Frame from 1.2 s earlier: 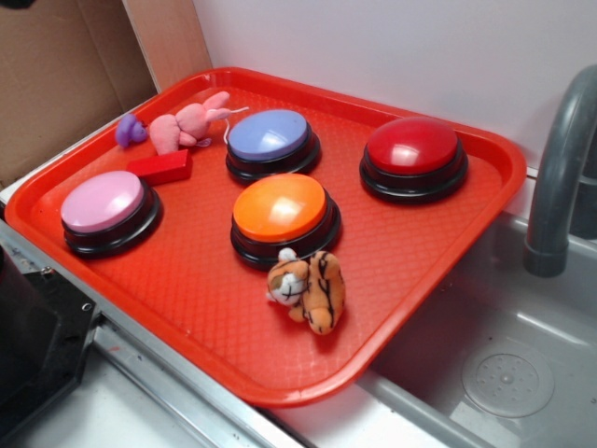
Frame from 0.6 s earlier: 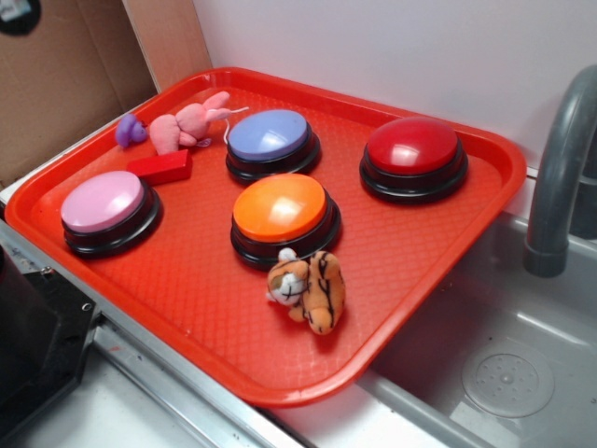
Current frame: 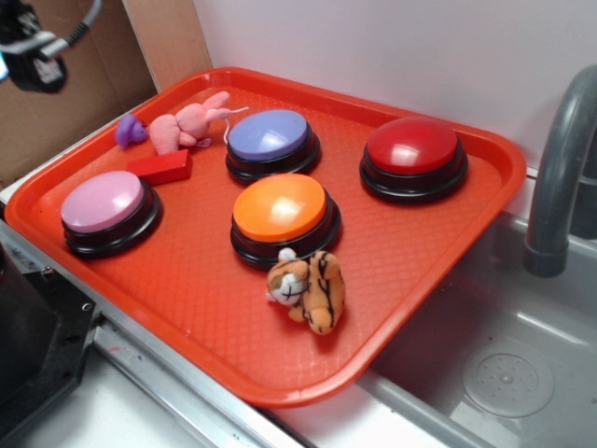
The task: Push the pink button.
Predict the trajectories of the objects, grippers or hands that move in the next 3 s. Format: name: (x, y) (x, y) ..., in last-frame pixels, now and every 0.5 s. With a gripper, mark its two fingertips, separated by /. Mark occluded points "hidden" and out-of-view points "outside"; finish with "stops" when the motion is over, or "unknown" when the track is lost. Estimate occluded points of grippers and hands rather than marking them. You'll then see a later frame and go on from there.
robot's right gripper: (10, 86)/(57, 96) (65, 160)/(102, 195) (87, 185)/(119, 217) (94, 180)/(123, 206) (74, 150)/(107, 170) (50, 129)/(85, 148) (30, 107)/(67, 124)

